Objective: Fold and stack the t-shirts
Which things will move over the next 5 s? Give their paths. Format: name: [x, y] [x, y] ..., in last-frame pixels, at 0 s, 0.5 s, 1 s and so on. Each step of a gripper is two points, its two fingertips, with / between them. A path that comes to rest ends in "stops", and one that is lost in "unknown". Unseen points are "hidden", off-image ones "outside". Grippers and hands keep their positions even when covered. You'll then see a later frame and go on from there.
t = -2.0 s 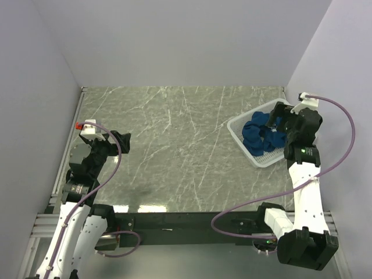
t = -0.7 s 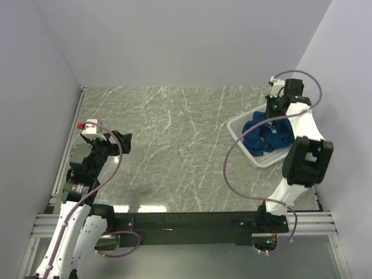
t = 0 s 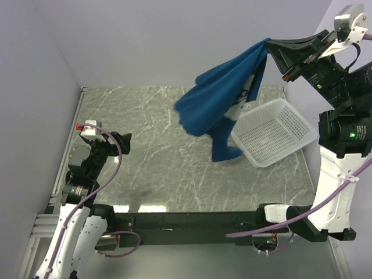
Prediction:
blue t-shirt with cartoon print: [223, 98] [217, 139] [208, 135] [205, 141] [206, 146] stops
white plastic basket: [273, 133] [273, 133] [273, 133] [273, 133] [273, 133] [273, 132] [273, 117] [269, 107] [272, 102] [275, 101] [276, 101]
robot's left gripper: [110, 133]/[130, 133] [110, 133]/[130, 134] [110, 133]/[130, 134] [110, 133]/[130, 134] [113, 134]/[132, 135] [114, 134]/[133, 135] [114, 134]/[134, 135] [114, 133]/[133, 135] [114, 133]/[133, 135] [139, 136]/[154, 141] [201, 137]/[214, 142]
robot's right gripper: [265, 39]/[265, 39] [219, 75]/[219, 75] [214, 88]/[214, 88] [217, 104]/[232, 93] [233, 111]/[250, 117] [238, 116]/[251, 123] [243, 118]/[245, 118] [245, 116]/[246, 116] [253, 110]/[254, 110] [247, 110]/[263, 104] [232, 149]/[241, 139]

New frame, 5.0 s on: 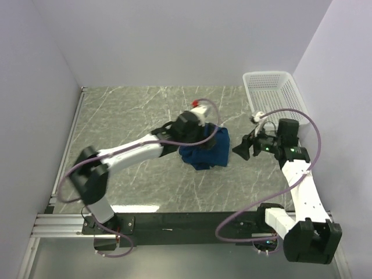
blue t-shirt with cartoon print: [206, 146] [208, 143] [236, 108] [176, 184] [176, 185] [176, 186] [176, 186] [175, 184] [175, 186] [177, 181] [171, 136]
robot's left gripper: [201, 137]/[214, 142] [216, 139]/[216, 139] [227, 76]/[227, 76] [161, 151]/[170, 147] [150, 146]/[162, 142] [182, 157]/[188, 158] [177, 158]/[177, 158] [177, 147]/[177, 147] [171, 160]/[183, 163] [183, 156]/[183, 156] [100, 116]/[118, 108]
robot's right gripper: [232, 149]/[241, 139] [244, 142]/[254, 135] [248, 141]/[259, 135] [250, 141]/[260, 136] [220, 161]/[225, 151] [221, 163]/[226, 153] stops

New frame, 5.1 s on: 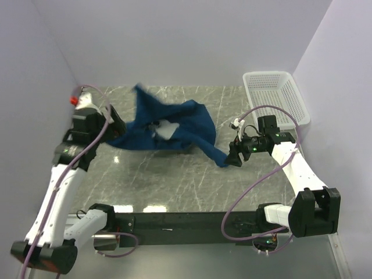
blue t-shirt with cartoon print: [170, 127] [167, 141] [167, 141] [167, 141] [167, 139] [166, 135] [166, 135] [171, 139] [186, 151] [195, 171] [194, 170]
robot's left gripper: [104, 131]/[124, 122] [117, 139]/[135, 132] [125, 153]/[141, 146] [119, 165]/[131, 153] [118, 167]/[129, 155] [132, 168]/[141, 157] [143, 178]/[153, 166] [145, 166]/[145, 166] [123, 156]/[123, 155] [118, 163]/[129, 153] [148, 157]/[159, 151]
robot's right gripper: [224, 162]/[229, 152] [219, 166]/[223, 155] [192, 149]/[192, 134] [159, 139]/[159, 125] [155, 106]/[156, 105] [187, 99]/[194, 89] [201, 162]/[202, 150] [205, 160]/[207, 151] [244, 147]/[244, 146] [241, 176]/[244, 166] [189, 143]/[193, 137]

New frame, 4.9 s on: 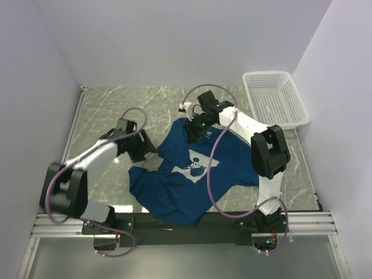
blue t-shirt with cartoon print: [195, 171] [193, 167] [191, 163] [189, 160] [187, 158] [184, 156] [181, 155] [178, 155] [177, 155] [191, 156] [196, 157]
robot's left gripper: [146, 159]/[157, 152] [160, 144]/[160, 144] [146, 63]/[163, 55] [124, 145]/[141, 135] [124, 169]/[136, 159] [127, 165]/[127, 165] [89, 147]/[96, 136] [98, 140]/[109, 127] [113, 144]/[123, 133] [119, 152]/[129, 141] [121, 157]/[132, 146]
robot's right gripper: [189, 143]/[193, 137] [207, 140]/[213, 134] [223, 143]/[230, 136] [223, 136]/[231, 130] [225, 132]/[234, 127] [226, 136]/[235, 131] [224, 137]/[233, 133] [218, 143]/[223, 141] [247, 152]/[247, 152] [242, 152]/[250, 146] [214, 107]/[223, 104]

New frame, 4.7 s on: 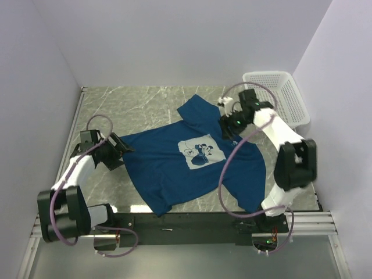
robot's left gripper: [123, 162]/[133, 150] [120, 155]/[132, 143] [122, 157]/[133, 146] [123, 157]/[134, 146] [124, 159]/[135, 148] [133, 170]/[143, 158] [152, 196]/[163, 187] [160, 204]/[160, 204] [148, 207]/[148, 207] [144, 212]/[144, 212] [143, 173]/[157, 165]
robot's right gripper: [223, 139]/[231, 133] [212, 101]/[222, 101] [213, 111]/[222, 113] [215, 114]/[215, 114] [216, 87]/[228, 87] [234, 169]/[237, 155] [242, 194]/[245, 181] [242, 189]/[246, 177] [250, 187]/[250, 187] [264, 183]/[264, 183] [248, 182]/[253, 165]

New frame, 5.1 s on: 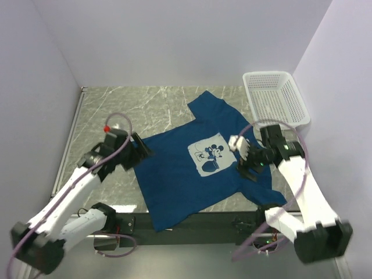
robot's left gripper: [140, 162]/[152, 153] [120, 153]/[127, 145] [124, 148]/[129, 143] [129, 144]/[129, 144] [125, 140]/[125, 140] [123, 146]/[123, 146] [119, 147]/[125, 142] [122, 145]/[126, 142] [127, 144]/[130, 142] [129, 144]/[129, 144] [121, 146]/[128, 142]
robot's right gripper: [240, 177]/[245, 161] [223, 163]/[227, 155] [222, 161]/[227, 153] [223, 161]/[227, 153] [219, 129]/[227, 124] [214, 120]/[222, 117] [212, 122]/[220, 119] stops

